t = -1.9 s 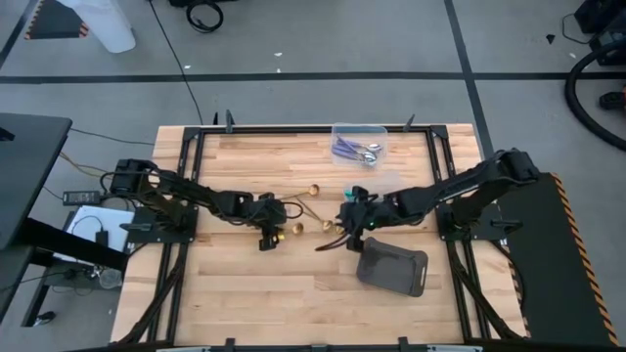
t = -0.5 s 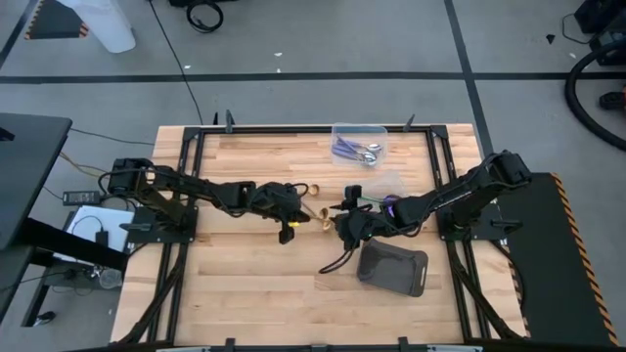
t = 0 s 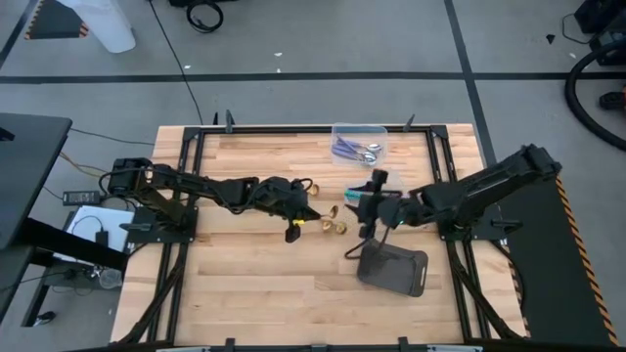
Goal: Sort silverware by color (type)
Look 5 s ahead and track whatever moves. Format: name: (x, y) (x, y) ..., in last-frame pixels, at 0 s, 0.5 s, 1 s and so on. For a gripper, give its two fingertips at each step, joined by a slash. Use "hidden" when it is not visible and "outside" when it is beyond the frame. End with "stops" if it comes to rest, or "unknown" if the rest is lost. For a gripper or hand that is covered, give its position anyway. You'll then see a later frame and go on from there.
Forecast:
dark gray tray: (392, 267) (392, 267) (392, 267) (392, 267) (384, 265) (365, 261) (352, 258) stops
gold spoon: (316, 215) (327, 223) (333, 229) (331, 231) (336, 234) (345, 238) (355, 249) (352, 257) (351, 254) (351, 261) (351, 263)
robot's left gripper: (319, 218)/(319, 218) (335, 227)/(335, 228) (338, 231)/(338, 231) (331, 233)/(331, 233) (341, 237)/(341, 238) (348, 239)/(347, 240) (357, 251)/(357, 252) (353, 257)/(353, 258) (353, 249)/(351, 252) (352, 241)/(349, 249) (332, 220)/(331, 228)
robot's right gripper: (344, 205)/(348, 190) (368, 229)/(369, 215) (404, 256)/(408, 243) (429, 267)/(435, 256) (434, 274)/(438, 264) (408, 258)/(412, 248) (413, 255)/(417, 245) (410, 254)/(414, 243) (407, 255)/(411, 245) (406, 255)/(410, 245) (401, 257)/(405, 247)

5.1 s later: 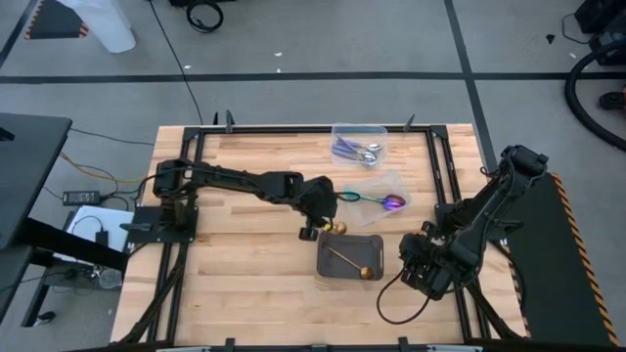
gold spoon: (315, 214) (315, 214) (315, 214) (314, 214) (317, 210) (321, 204) (335, 219) (349, 234) (354, 247) (353, 249) (351, 251)
robot's left gripper: (330, 216)/(329, 223) (315, 208)/(313, 215) (314, 205)/(312, 212) (311, 207)/(308, 212) (306, 208)/(306, 210) (311, 201)/(311, 202) (329, 213)/(329, 215) (345, 229)/(345, 231) (346, 248)/(345, 249) (343, 253)/(342, 255) (344, 248)/(341, 255)

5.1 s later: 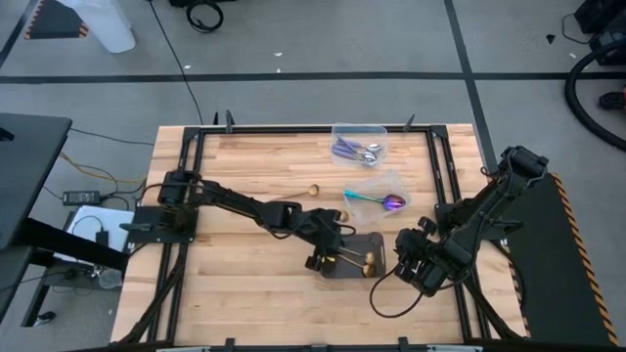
gold spoon: (324, 214) (324, 214) (324, 214) (324, 214) (323, 212) (323, 211) (332, 214) (345, 228) (355, 245) (360, 254) (354, 256)
robot's left gripper: (344, 246)/(342, 253) (340, 227)/(338, 234) (326, 206)/(325, 213) (322, 209)/(322, 215) (319, 207)/(318, 213) (315, 212)/(315, 213) (325, 213)/(325, 214) (340, 222)/(340, 223) (349, 242)/(349, 243) (352, 250)/(351, 252) (348, 249)/(347, 255)

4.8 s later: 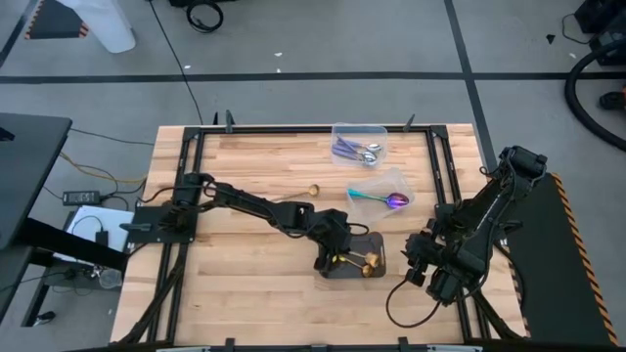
robot's left gripper: (349, 251)/(348, 253) (349, 244)/(347, 252) (341, 216)/(339, 224) (329, 202)/(329, 210) (328, 198)/(327, 205) (316, 195)/(316, 203) (303, 193)/(303, 200) (299, 190)/(300, 198) (298, 189)/(298, 196) (283, 185)/(284, 192) (287, 186)/(288, 193)
robot's right gripper: (402, 251)/(407, 241) (401, 250)/(406, 240) (400, 250)/(405, 240) (400, 250)/(405, 240) (400, 249)/(405, 240) (398, 248)/(403, 238) (387, 240)/(392, 230) (370, 224)/(375, 213) (347, 194)/(351, 183) (336, 189)/(339, 179) (341, 185)/(344, 174)

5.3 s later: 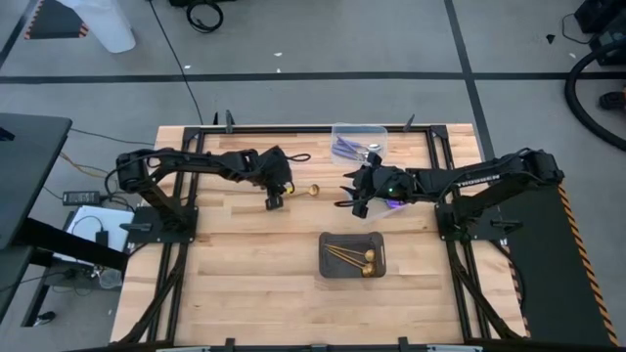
gold spoon: (297, 195) (297, 195) (297, 195) (296, 196) (294, 197) (297, 198) (301, 198) (311, 199) (321, 202) (333, 212) (341, 214)
robot's left gripper: (285, 184)/(286, 191) (288, 184)/(289, 191) (297, 186)/(298, 193) (297, 191)/(298, 198) (296, 199)/(296, 199) (297, 197)/(297, 198) (301, 197)/(301, 198) (313, 197)/(313, 198) (323, 201)/(323, 202) (334, 212)/(334, 213) (341, 214)/(341, 216)
robot's right gripper: (340, 186)/(344, 176) (340, 190)/(342, 179) (339, 193)/(342, 183) (338, 194)/(340, 184) (338, 194)/(340, 184) (338, 195)/(340, 184) (338, 196)/(340, 185) (357, 189)/(359, 179) (372, 185)/(376, 176) (377, 182)/(381, 172) (378, 180)/(382, 170)

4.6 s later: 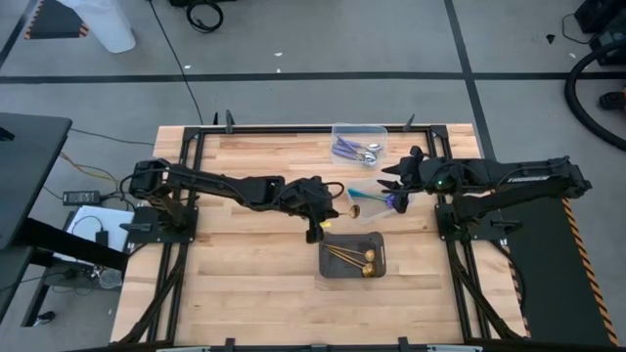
gold spoon: (335, 214) (342, 214) (357, 229) (359, 238) (357, 251) (354, 251) stops
robot's left gripper: (336, 213)/(337, 214) (343, 215)/(343, 216) (357, 226)/(357, 227) (358, 237)/(358, 238) (360, 250)/(359, 251) (354, 253)/(354, 254) (352, 254)/(352, 256) (352, 251)/(352, 258) (357, 236)/(356, 245) (344, 217)/(344, 226) (308, 191)/(308, 200)
robot's right gripper: (378, 181)/(381, 171) (378, 180)/(382, 170) (379, 177)/(383, 167) (378, 177)/(382, 167) (378, 177)/(382, 167) (378, 177)/(382, 167) (378, 177)/(382, 167) (378, 177)/(382, 167) (381, 180)/(385, 169) (401, 172)/(402, 164) (415, 169)/(415, 165)

